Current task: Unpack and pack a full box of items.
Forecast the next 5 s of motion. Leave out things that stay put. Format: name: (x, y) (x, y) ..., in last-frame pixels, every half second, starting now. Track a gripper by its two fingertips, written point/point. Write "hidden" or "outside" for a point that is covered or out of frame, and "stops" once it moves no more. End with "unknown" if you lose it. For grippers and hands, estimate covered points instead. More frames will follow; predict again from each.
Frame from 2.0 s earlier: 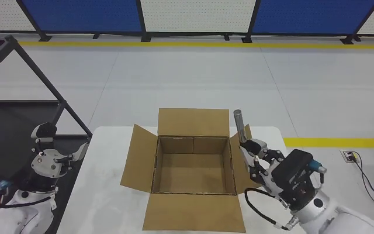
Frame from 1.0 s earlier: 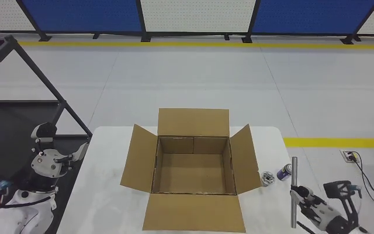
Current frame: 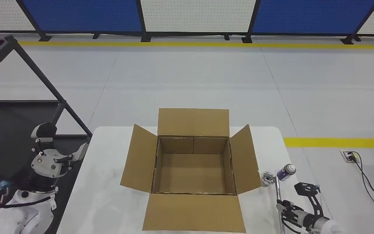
robot's left gripper: (43, 123)/(90, 145) (43, 123)/(90, 145) (43, 123)/(90, 145) (43, 123)/(90, 145) (43, 123)/(90, 145) (43, 123)/(90, 145) (40, 123)/(86, 145) (33, 127)/(78, 150) (33, 130)/(78, 153) stops
robot's right gripper: (277, 205)/(280, 205) (279, 212)/(282, 212) (279, 212)/(282, 212) (277, 211)/(285, 212) (279, 199)/(309, 197) (281, 195)/(319, 190) (281, 195)/(319, 190) (279, 206)/(321, 203) (271, 205)/(309, 205) (268, 205)/(305, 207) (274, 208)/(297, 209)

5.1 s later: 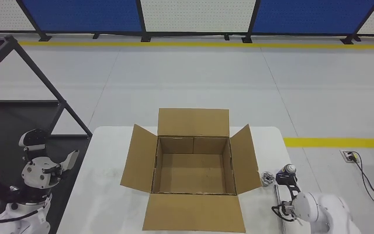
metal rod with black band: (280, 212) (280, 212) (280, 212) (295, 206) (302, 202) (306, 197) (285, 175) (242, 147) (211, 137) (203, 141) (188, 151)
robot's right gripper: (276, 208)/(293, 209) (275, 209)/(288, 209) (277, 209)/(284, 209) (288, 204)/(290, 204) (304, 191)/(308, 190) (303, 188)/(306, 187) (287, 172)/(291, 170) (233, 144)/(236, 141) (206, 134)/(209, 132) (195, 141)/(198, 138) (179, 144)/(181, 142)

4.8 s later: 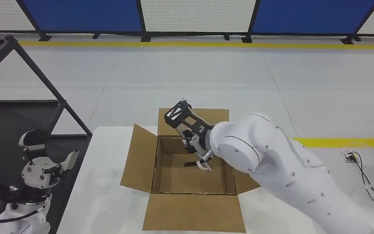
metal rod with black band: (191, 146) (184, 159) (187, 161) (195, 166) (200, 169) (203, 171) (204, 173) stops
robot's right gripper: (184, 140)/(186, 138) (177, 151)/(179, 149) (181, 156)/(183, 154) (188, 162)/(190, 160) (195, 167)/(196, 165) (196, 169)/(198, 167) (198, 171)/(200, 169) (198, 171)/(200, 169) (198, 172)/(200, 170) (196, 173)/(201, 167) (190, 166)/(199, 155)

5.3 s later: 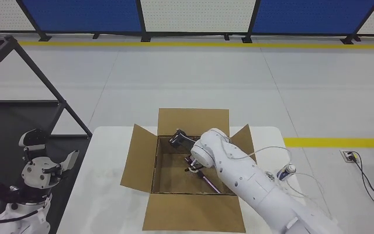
robot's right gripper: (188, 163)/(198, 151) (190, 180)/(213, 151) (193, 170)/(221, 143) (197, 165)/(228, 135) (279, 169)/(320, 141) (275, 191)/(308, 175) (265, 197)/(293, 181) (257, 195)/(283, 181) (255, 189)/(278, 177) (253, 185)/(276, 174) (257, 180)/(271, 174)

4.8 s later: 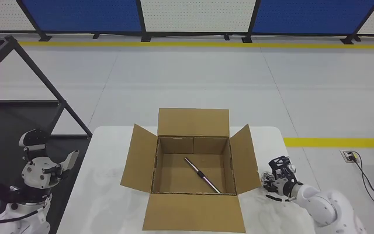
round metal part: (266, 178) (271, 179) (293, 182) (263, 170) (232, 158) (206, 148) (197, 151) (199, 156) stops
robot's right gripper: (253, 183)/(274, 174) (264, 179)/(273, 175) (281, 185)/(294, 174) (232, 176)/(244, 159) (200, 153)/(211, 141) (198, 155)/(209, 144) (189, 154)/(199, 147) (192, 156)/(202, 152) stops

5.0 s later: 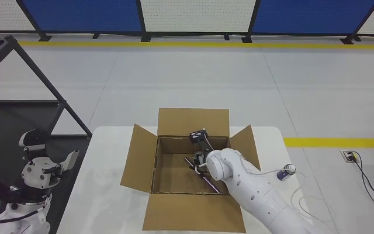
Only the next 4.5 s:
robot's right gripper: (193, 158)/(204, 154) (191, 159)/(206, 154) (187, 159)/(212, 151) (190, 173)/(221, 151) (249, 168)/(286, 155) (287, 160)/(317, 172) (286, 163)/(313, 175) (280, 165)/(310, 171) (277, 169)/(308, 170) (283, 166)/(296, 166)

